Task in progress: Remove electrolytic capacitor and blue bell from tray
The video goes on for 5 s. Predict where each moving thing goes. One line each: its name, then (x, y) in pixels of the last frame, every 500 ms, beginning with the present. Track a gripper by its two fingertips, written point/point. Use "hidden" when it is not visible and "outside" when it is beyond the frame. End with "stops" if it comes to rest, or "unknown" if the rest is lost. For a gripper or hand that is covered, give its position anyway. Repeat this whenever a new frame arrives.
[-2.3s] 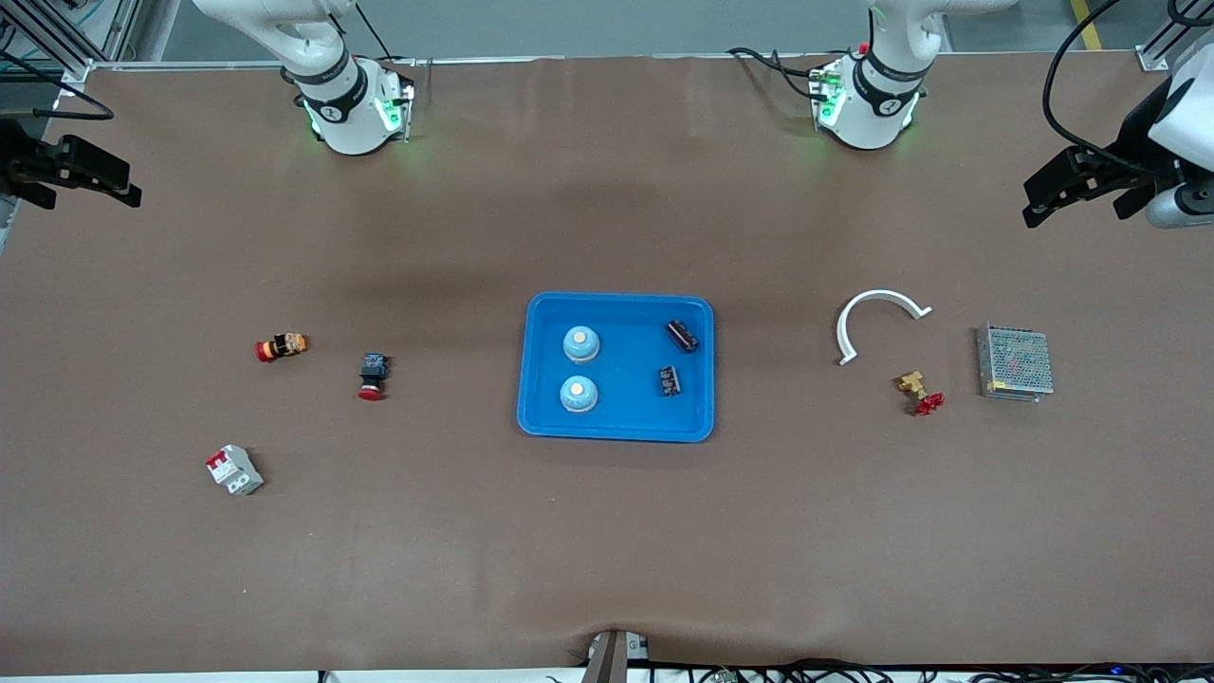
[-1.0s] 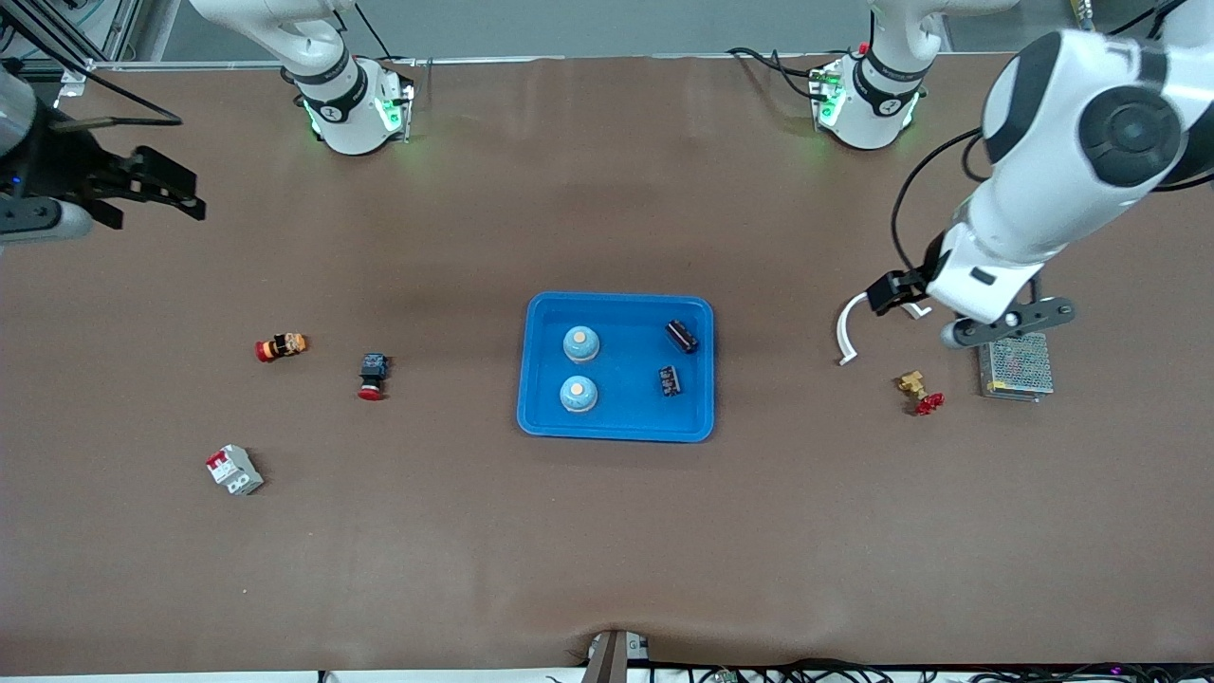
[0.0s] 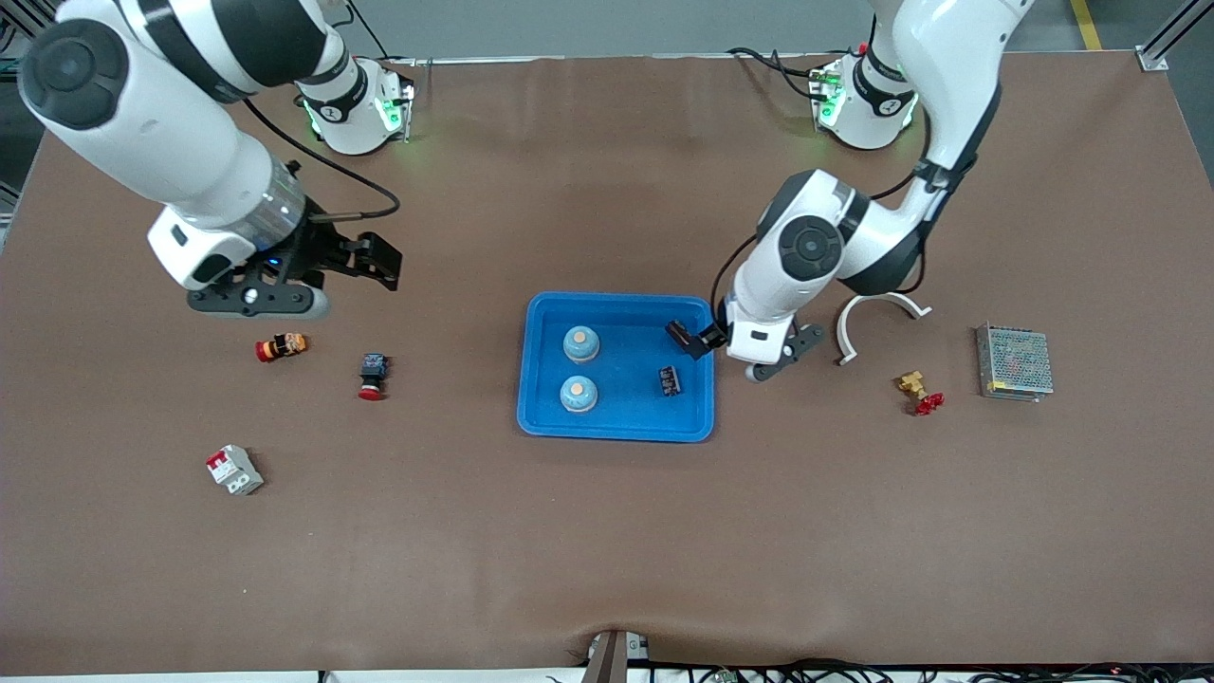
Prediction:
dark brown electrolytic capacitor: (681, 336) (681, 336) (681, 336) (681, 336) (677, 342) (686, 349) (756, 345) (800, 345) (844, 345) (880, 344) (883, 339)
robot's left gripper: (699, 352)/(739, 323) (673, 347)/(699, 323) (670, 343)/(691, 323) (669, 345)/(685, 330) (667, 352)/(679, 341) (685, 357)/(699, 344) (755, 352)/(771, 341) (846, 353)/(864, 342) (880, 365)/(897, 356) (876, 345)/(893, 337) (877, 339)/(893, 331)
robot's right gripper: (325, 282)/(393, 283) (393, 307)/(457, 305) (445, 317)/(505, 314) (494, 318)/(551, 317) (521, 326)/(575, 327) (543, 329)/(594, 330) (555, 329)/(604, 329) (552, 334)/(601, 333) (555, 340)/(603, 339) stops

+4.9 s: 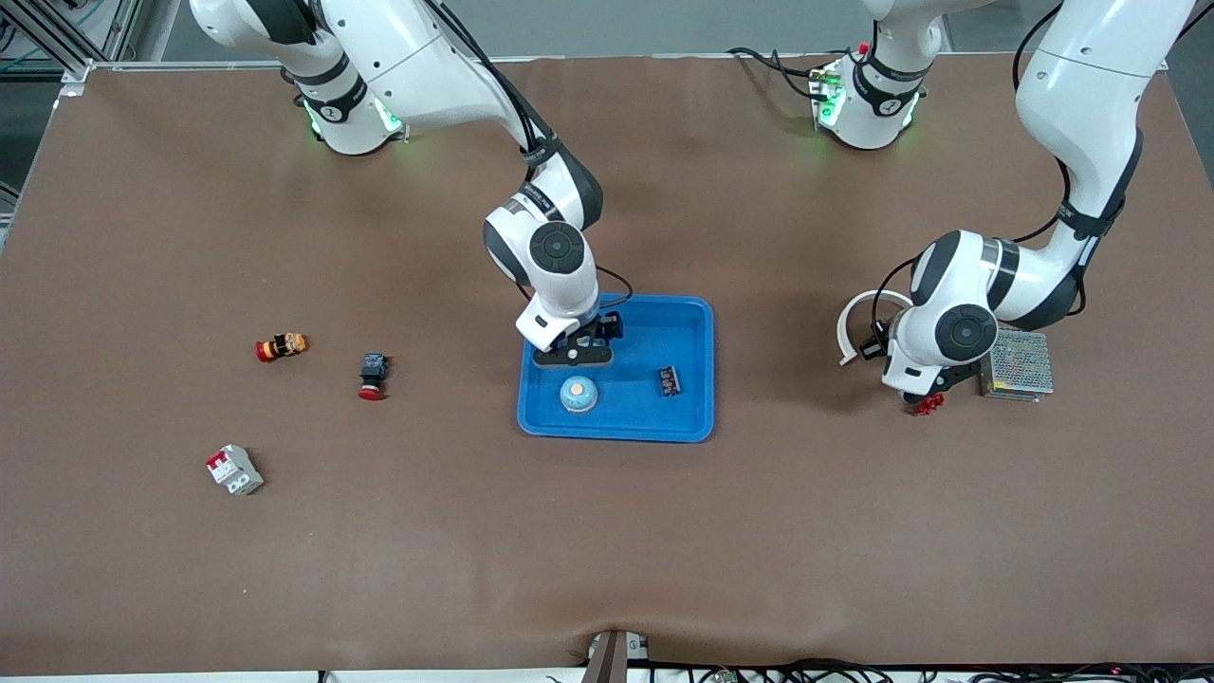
light blue bell: hidden hidden hidden (575, 345) (486, 367) (368, 391) (310, 406) (295, 417) (286, 427) stops
robot's left gripper: (878, 339)/(894, 331) (872, 349)/(902, 333) (869, 376)/(918, 350) (757, 374)/(812, 357) (662, 386)/(712, 370) (643, 384)/(679, 367) (648, 386)/(678, 370) (657, 385)/(673, 378) (671, 401)/(688, 393) (764, 414)/(784, 406) (847, 402)/(866, 394)
robot's right gripper: (558, 343)/(605, 341) (559, 344)/(604, 341) (565, 345)/(598, 344) (556, 344)/(591, 343) (471, 362)/(510, 355) (347, 390)/(386, 375) (286, 410)/(322, 389) (276, 431)/(308, 407) (270, 442)/(298, 415) stops

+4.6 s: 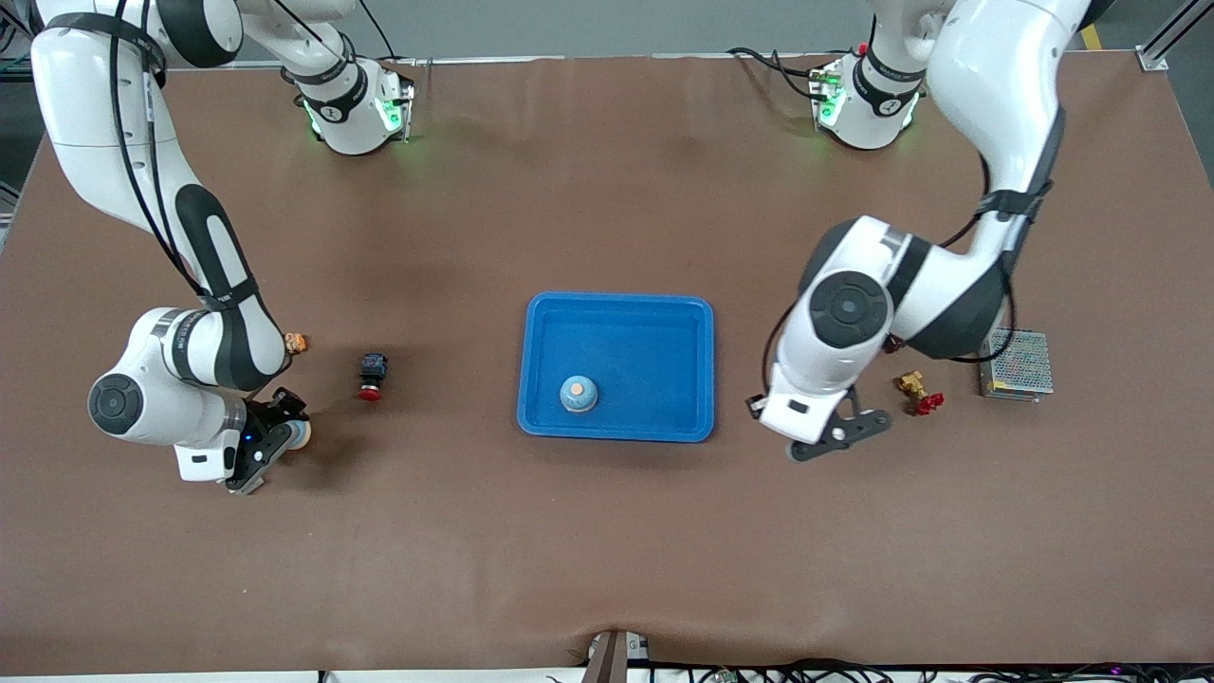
robot's left gripper: (777, 414)/(797, 406) (851, 400)/(870, 392) (864, 403)/(882, 396) (859, 408)/(876, 401) (861, 407)/(877, 400) (857, 413)/(895, 399) (873, 430)/(925, 410) (934, 437)/(995, 421) (1002, 391)/(1073, 371) (1030, 321)/(1109, 300) (1049, 277)/(1131, 258)
robot's right gripper: (277, 444)/(302, 417) (279, 444)/(304, 418) (273, 448)/(309, 412) (268, 436)/(313, 406) (331, 415)/(387, 401) (387, 393)/(444, 391) (451, 385)/(506, 393) (517, 377)/(569, 389) (535, 374)/(585, 386) (544, 376)/(593, 387) (547, 384)/(595, 395)

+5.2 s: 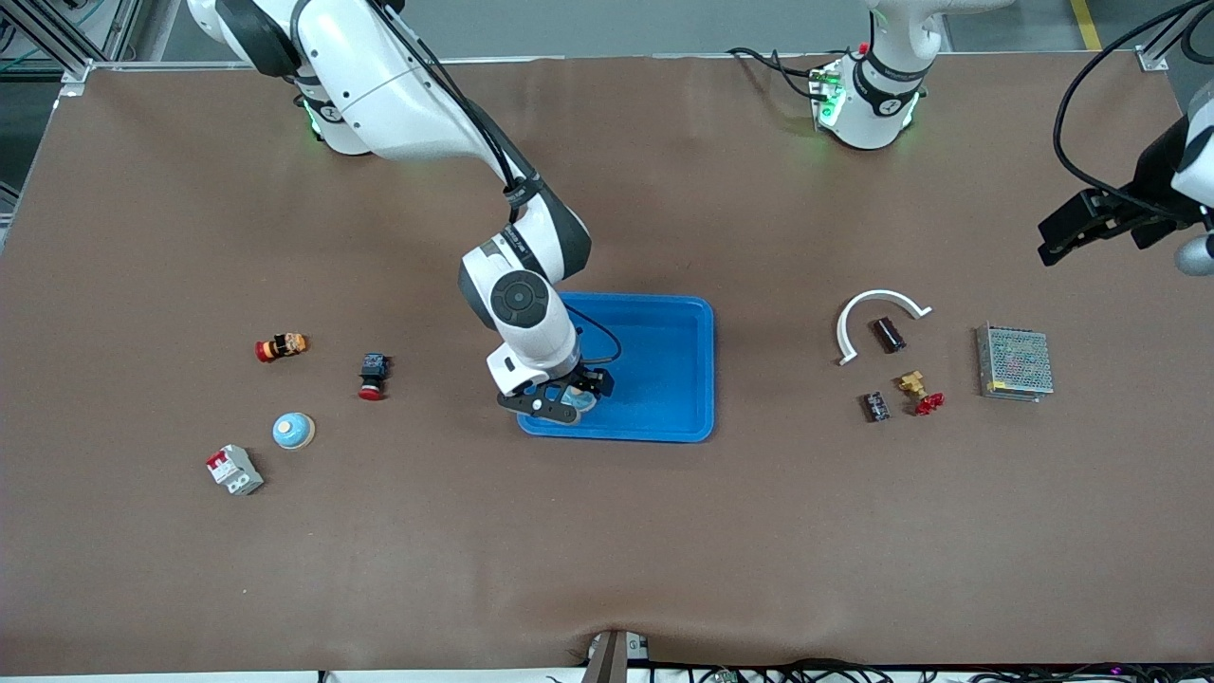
light blue bell: (579, 393) (579, 393) (579, 392) (580, 392) (580, 391) (555, 399) (482, 425) (414, 449) (359, 462) (334, 472) (322, 477)
robot's left gripper: (1047, 259)/(1133, 243) (1042, 226)/(1126, 212) (1034, 233)/(1118, 220) (1009, 232)/(1090, 222) (1006, 231)/(1088, 223) (1009, 231)/(1090, 223) (1006, 231)/(1087, 224) (1006, 232)/(1087, 225) (1019, 234)/(1100, 225) stops
robot's right gripper: (550, 383)/(598, 394) (555, 384)/(602, 393) (555, 383)/(603, 391) (559, 384)/(600, 391) (566, 386)/(599, 392) (544, 384)/(580, 388) (453, 421)/(492, 417) (394, 446)/(432, 433) (329, 471)/(364, 448) (299, 490)/(326, 461) (304, 491)/(327, 460)

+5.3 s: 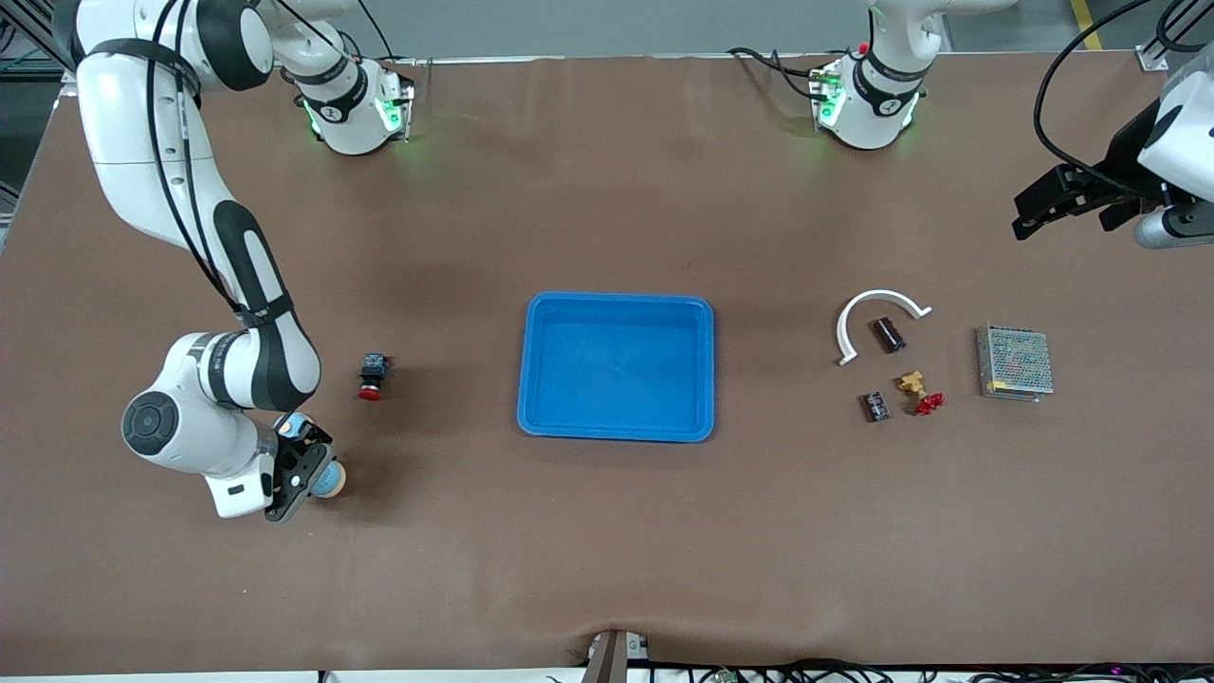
robot's right gripper: (307, 490)/(328, 459) (302, 490)/(322, 458) (305, 489)/(324, 456) (292, 498)/(324, 453) (240, 459)/(295, 429) (141, 355)/(213, 336) (100, 306)/(171, 292) (78, 265)/(149, 261) (51, 260)/(126, 258) (63, 243)/(137, 240) (60, 239)/(134, 236)

